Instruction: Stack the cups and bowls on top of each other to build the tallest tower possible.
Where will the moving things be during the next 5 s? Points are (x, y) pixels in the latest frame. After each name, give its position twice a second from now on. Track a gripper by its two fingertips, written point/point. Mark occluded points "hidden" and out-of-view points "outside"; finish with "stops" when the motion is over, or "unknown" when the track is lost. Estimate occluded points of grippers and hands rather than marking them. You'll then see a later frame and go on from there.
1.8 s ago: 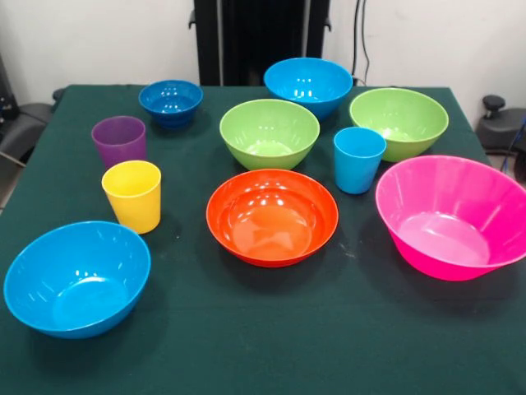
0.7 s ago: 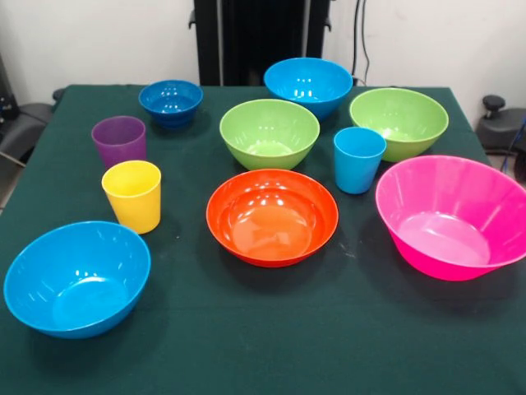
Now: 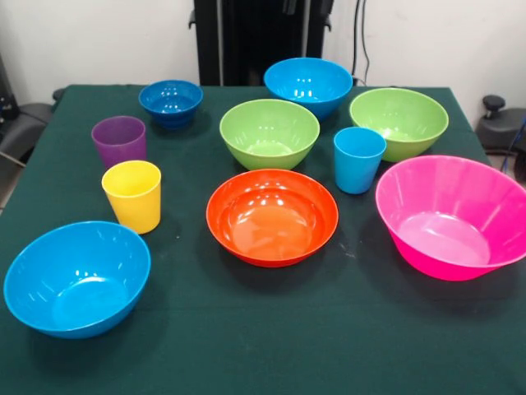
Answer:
gripper: (325, 15)/(298, 14) (314, 28)/(288, 27) (297, 45)/(272, 44) (292, 53)/(267, 53) (292, 56)/(268, 56) (289, 58)/(265, 58) (286, 59)/(262, 59) (291, 60)/(267, 61) stops

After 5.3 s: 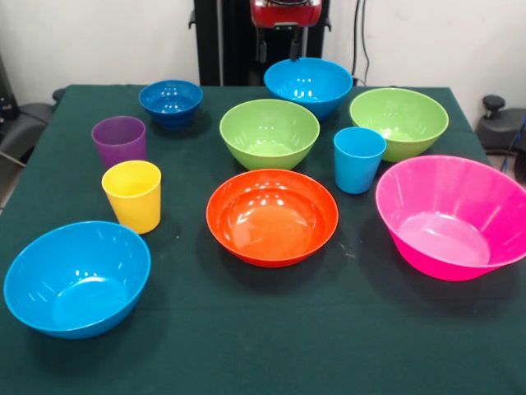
gripper: (293, 61)/(269, 62) (294, 62)/(270, 63) (291, 61)/(266, 63) (277, 61)/(252, 62) (267, 60)/(242, 61) (264, 58)/(239, 59) (255, 52)/(230, 54) (242, 48)/(217, 51) (228, 53)/(203, 56) (221, 62)/(194, 65) (220, 65)/(194, 69)

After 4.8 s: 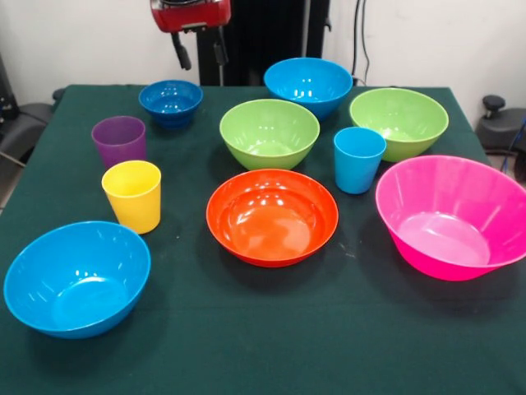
gripper: (221, 64)/(194, 68) (218, 64)/(192, 68) (204, 57)/(178, 61) (195, 55)/(168, 59) (194, 64)/(168, 70) (203, 79)/(178, 86) (202, 83)/(177, 90) (196, 82)/(171, 90) (189, 88)/(164, 95) (183, 102)/(158, 109) (185, 107)/(160, 114)

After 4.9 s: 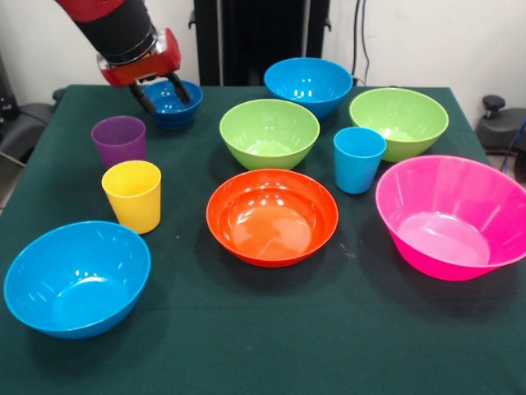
gripper: (185, 105)/(160, 112) (184, 99)/(159, 106) (177, 93)/(152, 101) (164, 97)/(138, 104) (157, 98)/(132, 105) (161, 103)/(136, 110) (167, 107)/(143, 114) (169, 108)/(145, 116) (167, 105)/(143, 112) (159, 108)/(135, 115) (151, 122)/(127, 129)

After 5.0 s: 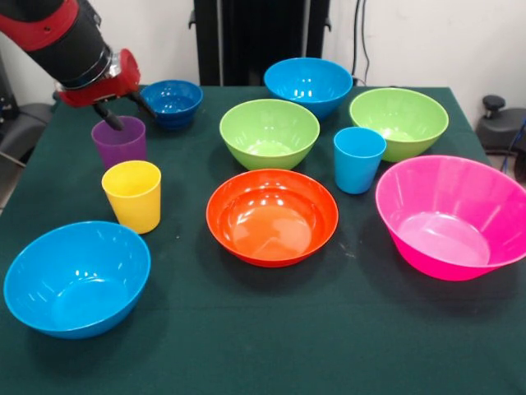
gripper: (151, 122)/(127, 129) (150, 125)/(126, 132) (147, 127)/(123, 134) (147, 129)/(122, 136) (145, 129)/(119, 136) (131, 124)/(104, 131) (117, 120)/(90, 126) (114, 120)/(87, 125) (112, 123)/(84, 128) (111, 129)/(83, 134) (110, 140)/(82, 145)

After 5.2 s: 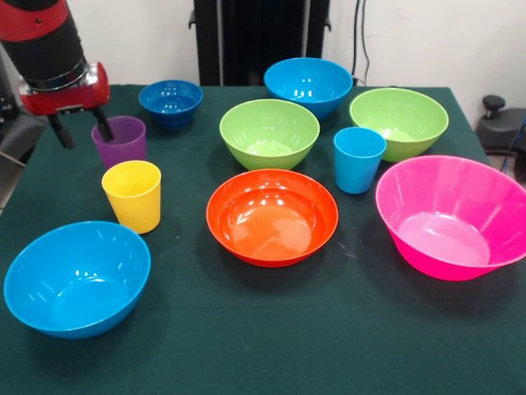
gripper: (108, 143)/(79, 148) (109, 148)/(80, 153) (99, 151)/(71, 156) (92, 143)/(63, 148) (96, 141)/(68, 145) (95, 140)/(67, 145) (86, 137)/(58, 140) (80, 134)/(50, 138) (81, 135)/(51, 138) (90, 136)/(60, 140) (99, 132)/(70, 136)

